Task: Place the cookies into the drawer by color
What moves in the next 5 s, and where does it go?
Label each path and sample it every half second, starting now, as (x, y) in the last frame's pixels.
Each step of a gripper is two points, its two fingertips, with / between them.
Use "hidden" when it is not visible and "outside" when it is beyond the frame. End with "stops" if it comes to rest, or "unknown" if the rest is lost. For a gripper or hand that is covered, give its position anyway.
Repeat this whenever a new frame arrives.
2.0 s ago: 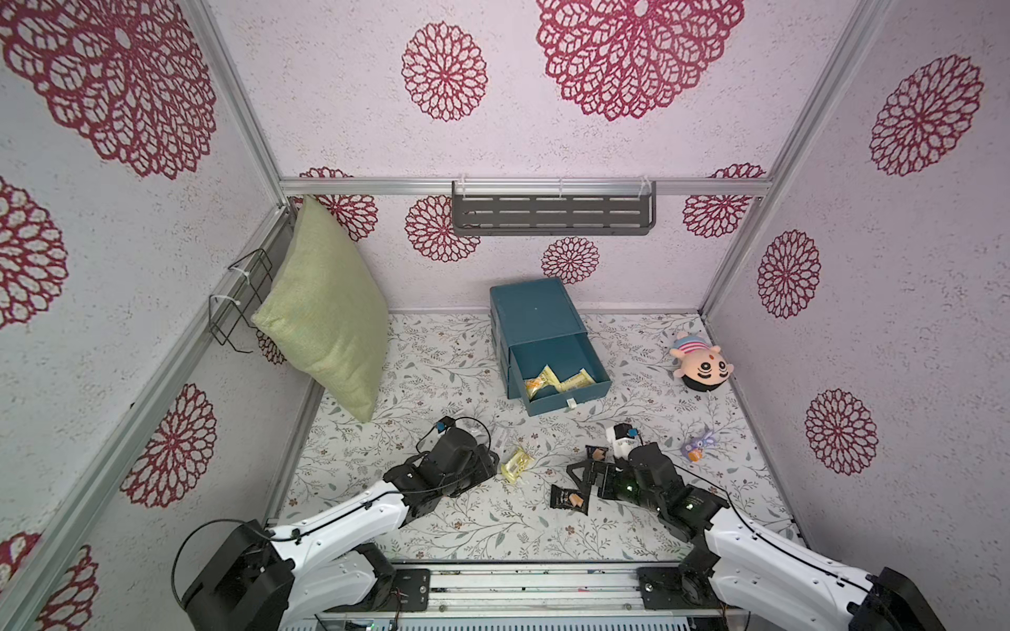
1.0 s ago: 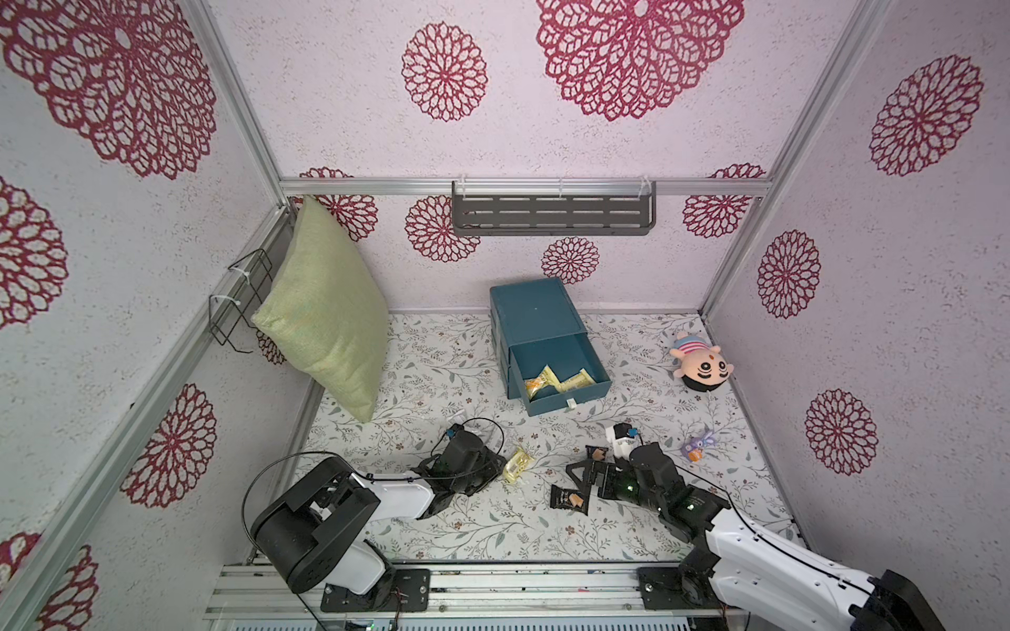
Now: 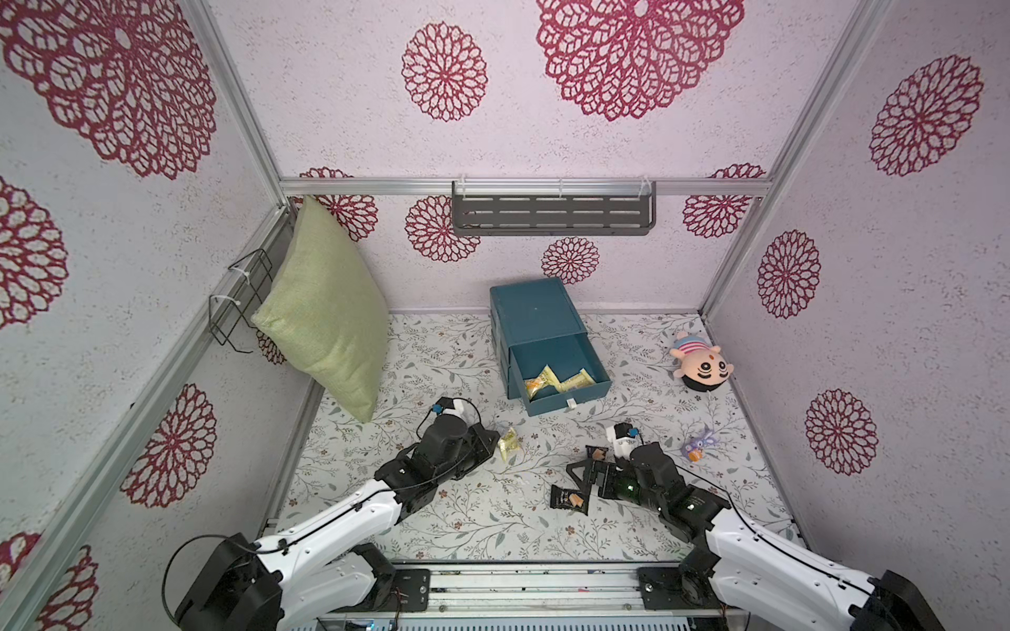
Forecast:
yellow cookie packet: (508, 445) (505, 398) (532, 347) (561, 345) (567, 363) (567, 363) (567, 363) (567, 363) (564, 360) (558, 348) (552, 337)
teal drawer: (559, 374) (559, 374) (559, 374) (559, 374) (559, 374) (559, 374) (559, 374) (559, 374) (556, 370) (550, 354) (544, 336)
robot's left gripper: (496, 436)/(497, 435) (483, 389)/(484, 388) (525, 334)/(526, 334) (555, 332)/(562, 329) (542, 331)/(563, 323) (507, 326)/(546, 315) (470, 330)/(507, 316) (475, 326)/(508, 310) (478, 338)/(511, 324) (483, 340)/(516, 327) (486, 342)/(519, 329)
robot's right gripper: (567, 469)/(596, 473) (568, 470)/(596, 475) (569, 471)/(597, 476) (569, 471)/(597, 476) (567, 466)/(595, 471) (567, 459)/(595, 463) (580, 445)/(589, 445) (576, 415)/(583, 417) (570, 399)/(577, 401) (563, 382)/(570, 384) (556, 367)/(562, 370)

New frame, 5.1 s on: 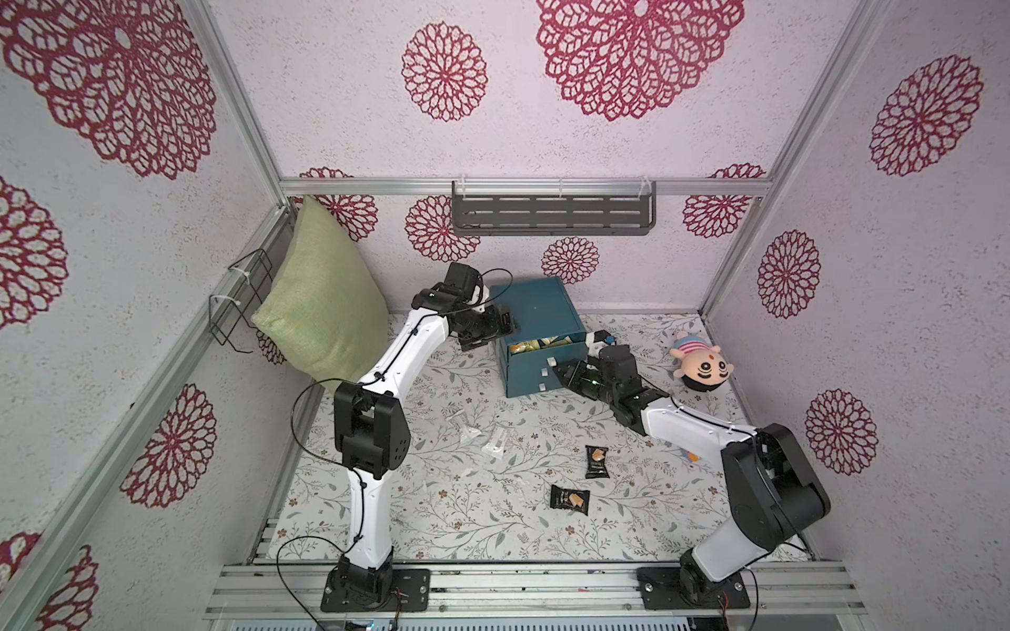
teal drawer: (537, 345) (537, 345) (537, 345) (537, 345) (537, 345) (537, 345) (542, 358) (550, 379) (553, 390) stops
robot's right gripper: (555, 366)/(561, 370) (549, 352)/(556, 358) (552, 367)/(560, 376) (544, 373)/(552, 385) (542, 365)/(546, 372) (544, 368)/(544, 369) (551, 385)/(552, 385) (563, 408)/(564, 408) (567, 423)/(568, 424) (562, 422)/(565, 425) (563, 417)/(580, 425)

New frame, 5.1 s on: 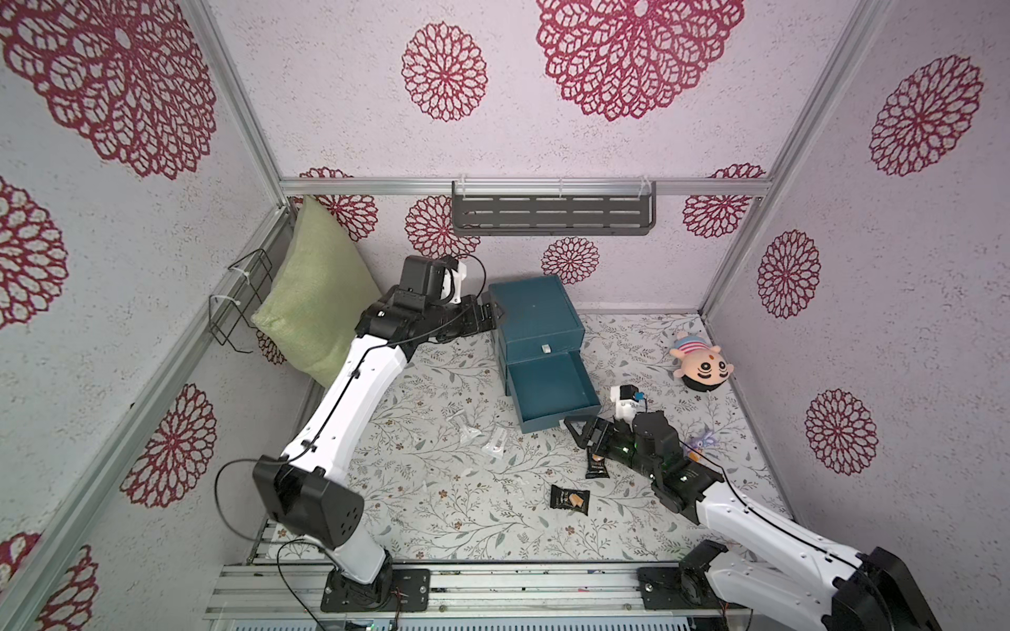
black cookie packet: (570, 498) (570, 498) (570, 498) (570, 498) (570, 498) (570, 498) hidden hidden hidden (555, 383) (551, 392)
robot's left gripper: (473, 324)/(508, 313) (472, 419)/(506, 406) (459, 437)/(491, 422) (455, 437)/(488, 421) stops
robot's right gripper: (565, 420)/(585, 427) (573, 464)/(596, 466) (556, 483)/(581, 480) (552, 504)/(579, 495) (555, 518)/(581, 503) (558, 512)/(587, 493) (555, 510)/(574, 496) (554, 501)/(569, 490) (546, 435)/(562, 428) (548, 382)/(565, 379) (537, 379)/(567, 374)

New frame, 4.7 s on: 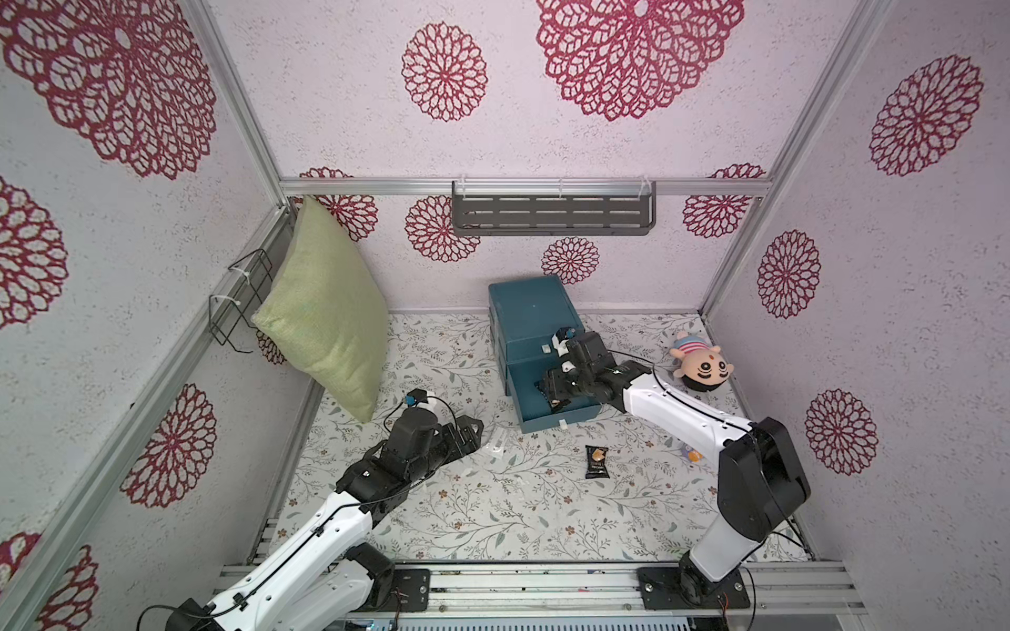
robot's left gripper: (449, 440)/(482, 425) (452, 441)/(485, 426) (460, 443)/(493, 429) (469, 443)/(500, 430) (514, 460)/(553, 457) (565, 470)/(611, 473) (577, 470)/(622, 481) (571, 473)/(612, 484) (575, 461)/(613, 468) (587, 460)/(606, 463) (579, 469)/(594, 472)
robot's right gripper: (541, 382)/(565, 378) (546, 378)/(580, 373) (582, 418)/(619, 416) (591, 439)/(627, 441) (620, 427)/(659, 439) (640, 420)/(681, 439) (650, 417)/(689, 439) (666, 423)/(703, 452) (669, 426)/(705, 458) (667, 426)/(702, 457) (649, 427)/(684, 452)

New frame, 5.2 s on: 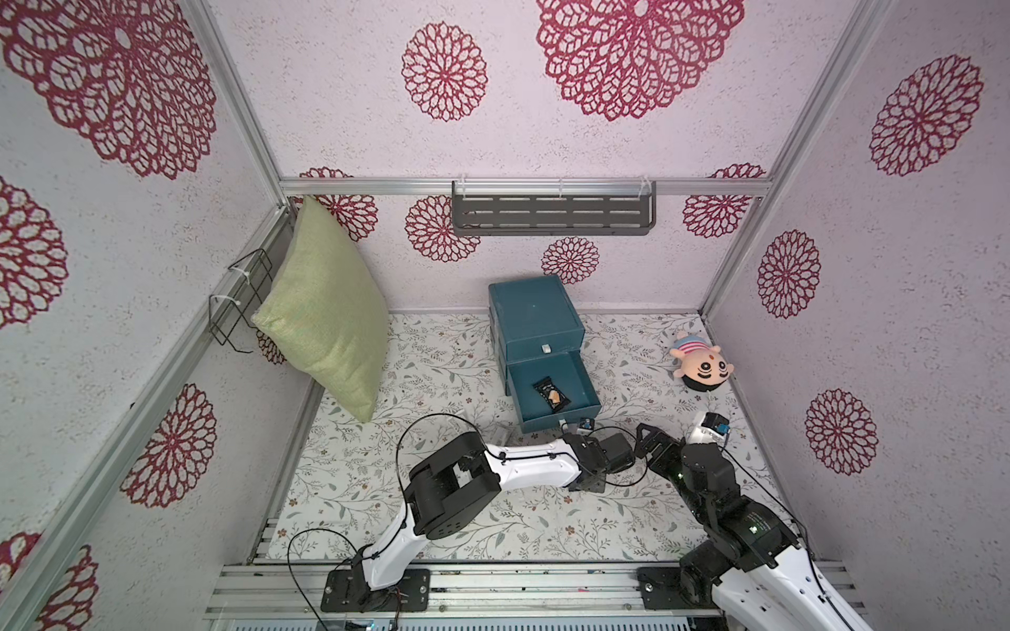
robot's left gripper: (573, 473)/(588, 476) (557, 486)/(573, 489) (552, 483)/(568, 486) (544, 444)/(561, 446) (529, 382)/(546, 382) (527, 369)/(552, 370) (516, 341)/(560, 340) (457, 322)/(497, 311) (473, 331)/(503, 318) (481, 332)/(507, 320) (487, 334)/(513, 323)
robot's right gripper: (637, 428)/(672, 448) (603, 434)/(628, 437) (594, 443)/(613, 434) (588, 466)/(600, 448) (581, 466)/(601, 463) (577, 471)/(599, 471) (579, 473)/(599, 474) (581, 463)/(597, 468) (560, 451)/(570, 452) (561, 432)/(571, 435) (562, 415)/(569, 418)

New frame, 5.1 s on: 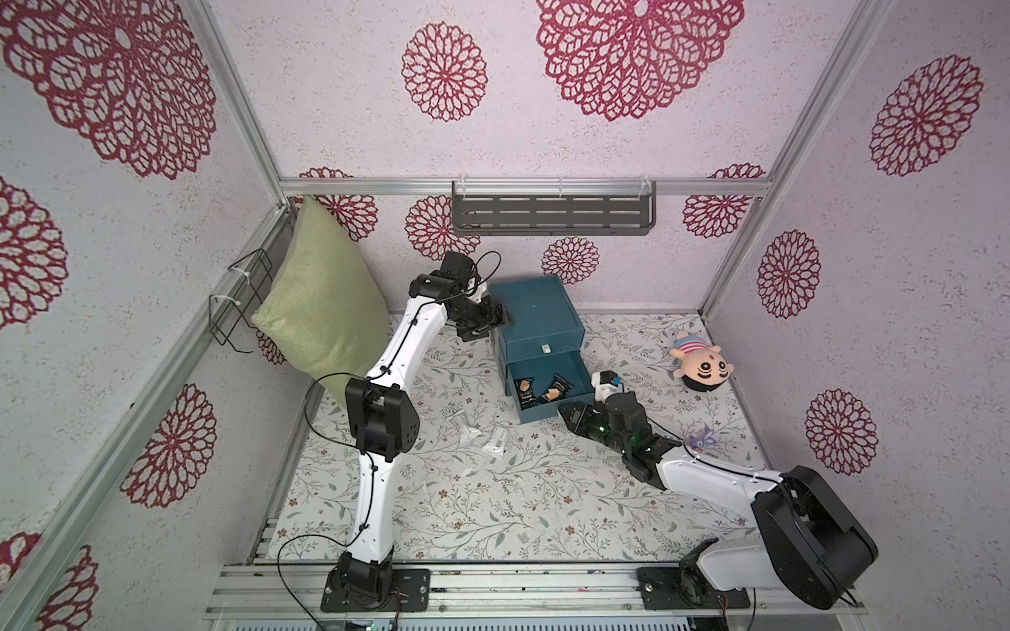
black cookie packet: (554, 391) (548, 373) (544, 363) (543, 358) hidden hidden hidden hidden hidden hidden hidden
black cookie packet: (526, 391) (520, 374) (518, 366) (516, 363) hidden hidden hidden hidden hidden hidden hidden
teal drawer: (551, 385) (544, 367) (540, 357) (538, 352) (537, 342) stops
robot's right gripper: (560, 407)/(567, 409) (555, 380)/(562, 383) (565, 387)/(572, 391) (551, 376)/(557, 380) (544, 368)/(548, 373) (553, 387)/(558, 394) (554, 409)/(568, 424) (543, 393)/(556, 408) (542, 386)/(549, 395) (543, 379)/(548, 387) (543, 379)/(545, 384)

